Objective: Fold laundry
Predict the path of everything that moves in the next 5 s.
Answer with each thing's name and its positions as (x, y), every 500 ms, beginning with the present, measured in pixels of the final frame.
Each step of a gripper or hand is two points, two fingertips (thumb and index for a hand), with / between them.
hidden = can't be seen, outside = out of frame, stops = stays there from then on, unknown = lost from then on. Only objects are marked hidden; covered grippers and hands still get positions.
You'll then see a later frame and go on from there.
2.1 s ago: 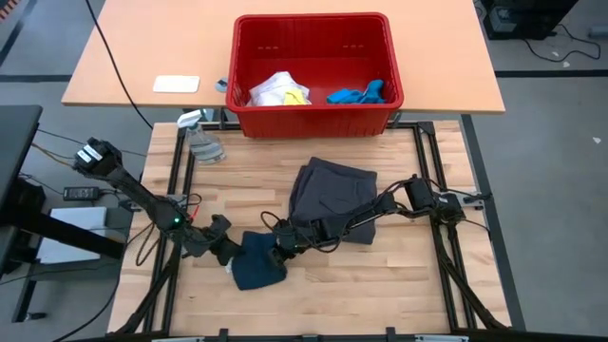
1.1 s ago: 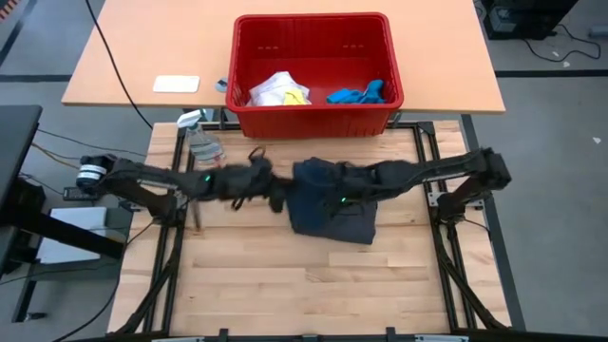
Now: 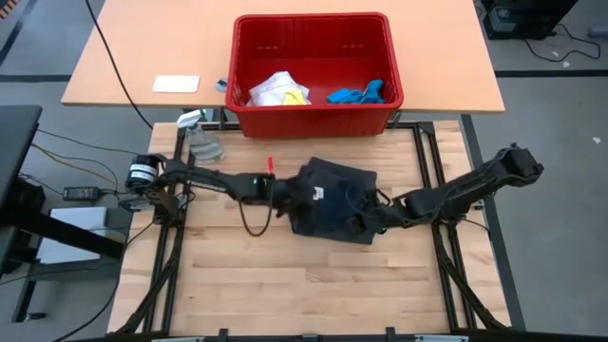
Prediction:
navy folded garment: (334, 193) (334, 190) (336, 190) (338, 190) (339, 190) (340, 191) (338, 193) (359, 226) (378, 253) stops
gray folded garment: (334, 201) (334, 201) (334, 201) (334, 201) (334, 201) (334, 201) (334, 201) (351, 230) (369, 256) stops
robot's left gripper: (319, 214)/(319, 214) (322, 183)/(322, 183) (319, 171)/(325, 175) (311, 173)/(317, 179) (299, 178)/(305, 185) (311, 163)/(316, 170) (280, 150)/(285, 158) (255, 167)/(259, 176) (255, 157)/(259, 166) (262, 122)/(267, 128) (276, 107)/(282, 112)
robot's right gripper: (345, 221)/(346, 220) (353, 190)/(356, 189) (355, 186)/(362, 184) (330, 188)/(335, 182) (349, 187)/(356, 182) (356, 175)/(363, 170) (326, 193)/(330, 189) (347, 232)/(351, 228) (366, 247)/(371, 243) (350, 203)/(353, 199) (340, 125)/(344, 121)

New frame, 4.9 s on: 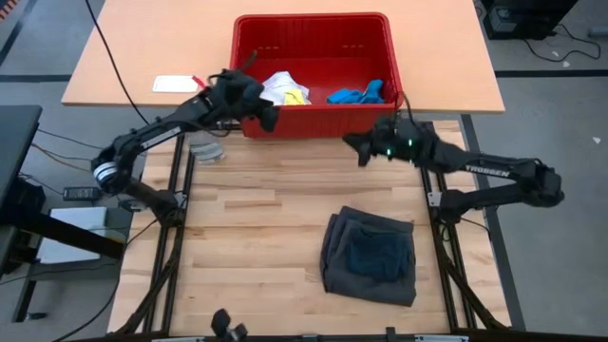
bright blue shorts: (357, 98) (356, 104) (355, 107) (355, 108) (344, 96) (318, 98) (300, 143) (290, 175) (280, 207) (275, 219) (275, 218)
human hand: outside outside (359, 309)/(376, 302) (375, 312)/(391, 306) (381, 317)/(397, 312) (377, 324)/(393, 318) outside outside outside outside outside
robot's left gripper: (274, 104)/(280, 108) (280, 121)/(284, 126) (273, 126)/(278, 131) (273, 124)/(278, 129) (275, 119)/(279, 125) (267, 89)/(272, 96) (248, 112)/(253, 118) (247, 188)/(252, 194) (243, 199)/(248, 206) (254, 225)/(257, 232) (253, 225)/(256, 233)
robot's right gripper: (342, 138)/(345, 134) (329, 80)/(335, 76) (332, 90)/(339, 85) (342, 109)/(351, 101) (345, 103)/(346, 103) (327, 64)/(328, 63) (300, 162)/(300, 161) (281, 215)/(281, 214) (283, 185)/(291, 180) (289, 223)/(287, 208) (286, 242)/(281, 229)

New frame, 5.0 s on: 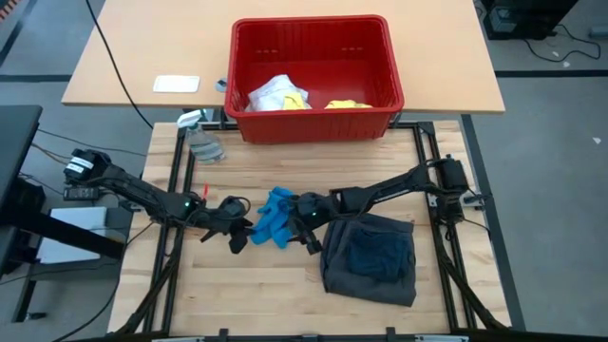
bright blue shorts: (275, 218) (278, 216) (276, 225) (275, 234) (275, 234) (275, 234) (275, 234) (275, 234) (275, 238) (277, 248) (274, 244)
robot's left gripper: (253, 225)/(256, 233) (257, 237)/(257, 238) (243, 240)/(243, 240) (229, 231)/(231, 238) (245, 237)/(241, 247) (246, 247)/(239, 254) (241, 249)/(231, 257) (245, 251)/(236, 259) (248, 261)/(247, 261) (248, 250)/(247, 250) (239, 215)/(240, 216)
robot's right gripper: (286, 242)/(281, 229) (282, 237)/(281, 236) (305, 220)/(305, 220) (300, 224)/(302, 218) (307, 226)/(308, 222) (314, 252)/(315, 247) (305, 269)/(306, 257) (298, 274)/(298, 262) (303, 264)/(303, 263) (312, 241)/(312, 241) (290, 194)/(292, 193)

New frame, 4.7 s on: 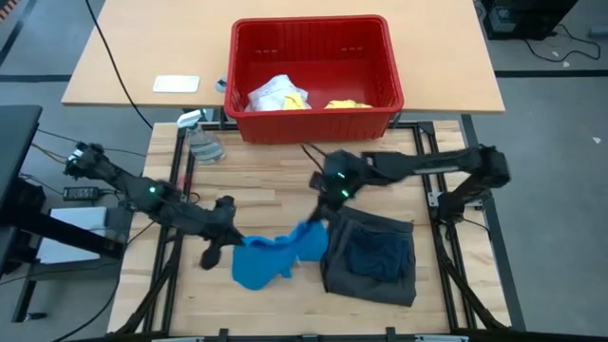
bright blue shorts: (277, 254) (272, 238) (268, 226) (271, 229) (274, 230) (274, 230) (274, 230) (274, 230) (273, 213) (272, 185) (271, 198)
robot's left gripper: (248, 241)/(248, 241) (232, 209)/(234, 210) (235, 203)/(239, 206) (225, 202)/(229, 205) (233, 213)/(236, 217) (232, 185)/(244, 197) (237, 194)/(246, 206) (243, 191)/(252, 202) (252, 198)/(254, 201) (254, 175)/(254, 175) (243, 208)/(243, 209)
robot's right gripper: (307, 223)/(307, 222) (280, 182)/(286, 179) (283, 214)/(286, 209) (304, 229)/(307, 224) (301, 230)/(303, 223) (302, 197)/(309, 190) (300, 195)/(308, 187) (301, 193)/(309, 186) (298, 198)/(300, 196) (295, 169)/(295, 168) (297, 216)/(297, 214)

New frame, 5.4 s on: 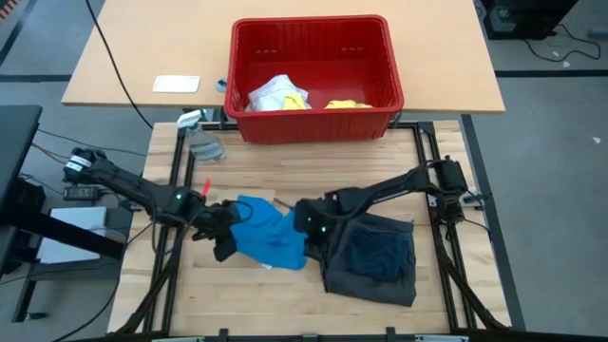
bright blue shorts: (270, 236) (270, 236) (266, 235) (262, 232) (263, 232) (259, 237) stops
robot's left gripper: (235, 240)/(237, 243) (236, 231)/(240, 240) (237, 231)/(242, 237) (250, 201)/(253, 209) (267, 236)/(265, 245) (253, 252)/(252, 260) (260, 255)/(258, 265) (254, 270)/(251, 277) (208, 294)/(208, 295) (251, 258)/(251, 259) (256, 268)/(255, 279)
robot's right gripper: (304, 257)/(305, 253) (299, 220)/(301, 215) (311, 228)/(311, 228) (300, 258)/(301, 257) (286, 222)/(286, 220) (292, 223)/(293, 222) (285, 227)/(286, 226) (283, 225)/(283, 225) (282, 229)/(282, 229) (280, 227)/(280, 227) (281, 230)/(288, 225)

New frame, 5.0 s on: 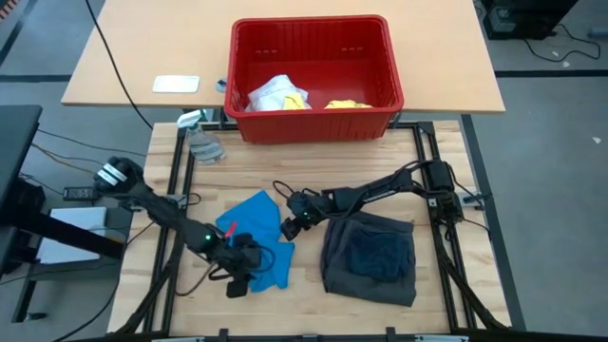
bright blue shorts: (257, 239) (257, 240) (257, 240) (265, 242) (269, 249) stops
robot's left gripper: (256, 268)/(255, 279) (232, 294)/(232, 295) (241, 276)/(241, 276) (265, 252)/(265, 252) (246, 277)/(246, 277) (243, 278)/(243, 278) (248, 267)/(248, 267) (250, 269)/(250, 269) (227, 269)/(227, 270) (258, 246)/(258, 246) (255, 251)/(256, 251)
robot's right gripper: (281, 230)/(288, 225) (278, 240)/(285, 235) (278, 231)/(278, 231) (273, 218)/(273, 217) (301, 213)/(305, 208) (280, 234)/(283, 229) (280, 234)/(283, 231) (288, 230)/(290, 228) (293, 224)/(295, 222) (286, 227)/(288, 224) (292, 217)/(293, 216)

